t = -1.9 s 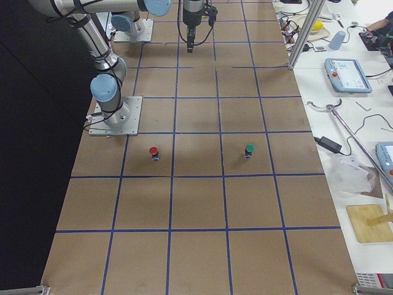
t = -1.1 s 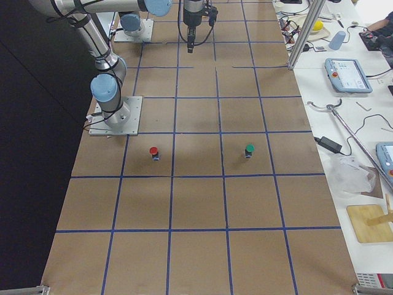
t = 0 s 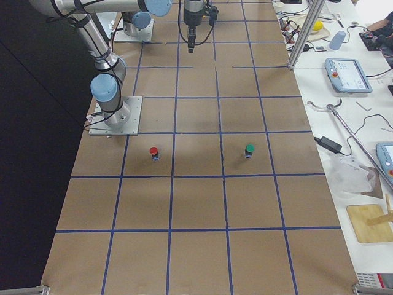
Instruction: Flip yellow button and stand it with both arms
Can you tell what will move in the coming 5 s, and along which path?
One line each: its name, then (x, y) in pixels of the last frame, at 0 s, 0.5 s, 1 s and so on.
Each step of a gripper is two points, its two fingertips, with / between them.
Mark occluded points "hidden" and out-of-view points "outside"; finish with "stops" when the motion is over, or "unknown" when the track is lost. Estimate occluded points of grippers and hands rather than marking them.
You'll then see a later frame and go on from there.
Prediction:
robot's left gripper: outside/(202, 1) (212, 8)/(202, 12) (211, 11)/(201, 14) (210, 9)/(201, 13) (210, 9)/(201, 12) (208, 11)/(203, 13) (210, 14)/(206, 15) (216, 20)/(212, 20) (220, 21)/(217, 18) (215, 20)/(212, 16) (211, 17)/(207, 12)
robot's right gripper: (192, 39)/(191, 52) (193, 39)/(191, 52) (193, 39)/(192, 52) (193, 40)/(191, 53) (192, 42)/(190, 55) (191, 42)/(190, 55) (192, 42)/(190, 55) (192, 43)/(190, 56) (197, 40)/(191, 53) (208, 25)/(198, 40) (218, 15)/(204, 31)

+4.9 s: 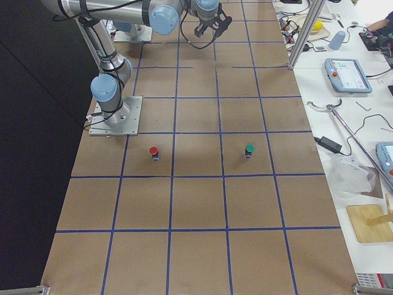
yellow push button: hidden hidden hidden hidden hidden hidden hidden (216, 47) (216, 82) (216, 118) (214, 137)
robot's left gripper: (212, 17)/(208, 12) (208, 17)/(204, 12) (209, 14)/(206, 8) (210, 14)/(206, 8) (210, 13)/(206, 8) (210, 15)/(204, 5) (209, 19)/(201, 1) (218, 13)/outside (223, 8)/(220, 1) outside/(211, 3) outside
robot's right gripper: (215, 18)/(202, 33) (222, 11)/(208, 26) (220, 8)/(207, 23) (217, 6)/(205, 20) (215, 7)/(206, 17) (214, 8)/(208, 15) (219, 15)/(213, 22) (219, 45)/(215, 53) (217, 83)/(217, 91) (220, 115)/(222, 121) (217, 133)/(219, 139)

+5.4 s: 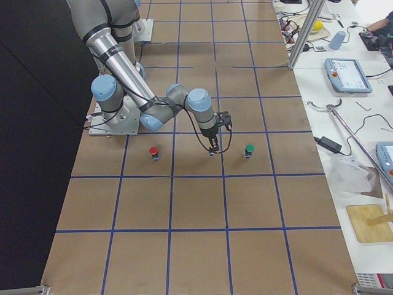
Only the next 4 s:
robot's right gripper: (215, 144)/(216, 150) (211, 144)/(212, 150) (209, 143)/(210, 150) (204, 140)/(207, 155) (205, 128)/(205, 144) (211, 90)/(209, 105) (201, 49)/(200, 62) (196, 46)/(194, 58) (196, 45)/(194, 57)

